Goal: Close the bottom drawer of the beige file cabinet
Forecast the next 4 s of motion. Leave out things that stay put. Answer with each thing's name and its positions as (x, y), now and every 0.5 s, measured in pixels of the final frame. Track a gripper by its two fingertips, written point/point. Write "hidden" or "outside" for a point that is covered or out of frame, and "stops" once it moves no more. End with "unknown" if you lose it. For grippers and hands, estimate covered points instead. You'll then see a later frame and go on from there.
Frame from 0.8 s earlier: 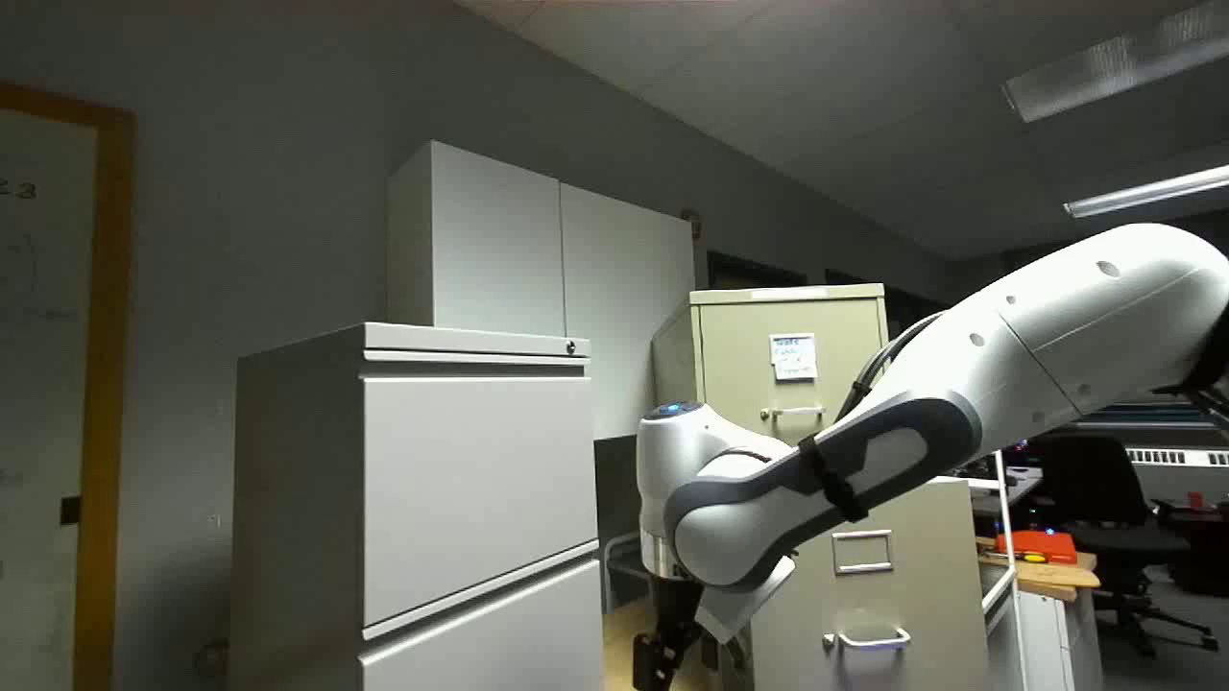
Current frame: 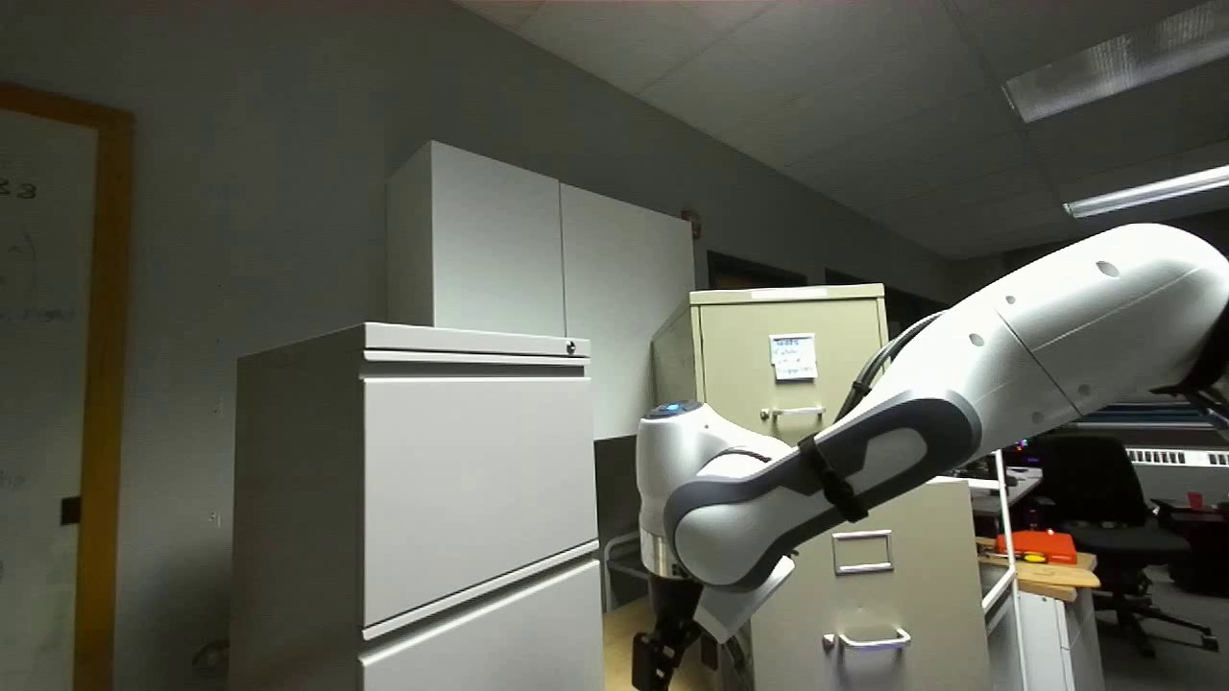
beige file cabinet drawer: (858, 591) (858, 591) (858, 591) (858, 591) (854, 588) (844, 581) (832, 572) (821, 563) (813, 557)
gripper: (711, 663)/outside (716, 657)/(682, 681) (752, 675)/(748, 677) (789, 662)/(788, 662) (792, 643)/(791, 643) (785, 628)/(785, 628) (776, 609)/(776, 609) (767, 578)/(766, 578) (762, 554)/(761, 553)

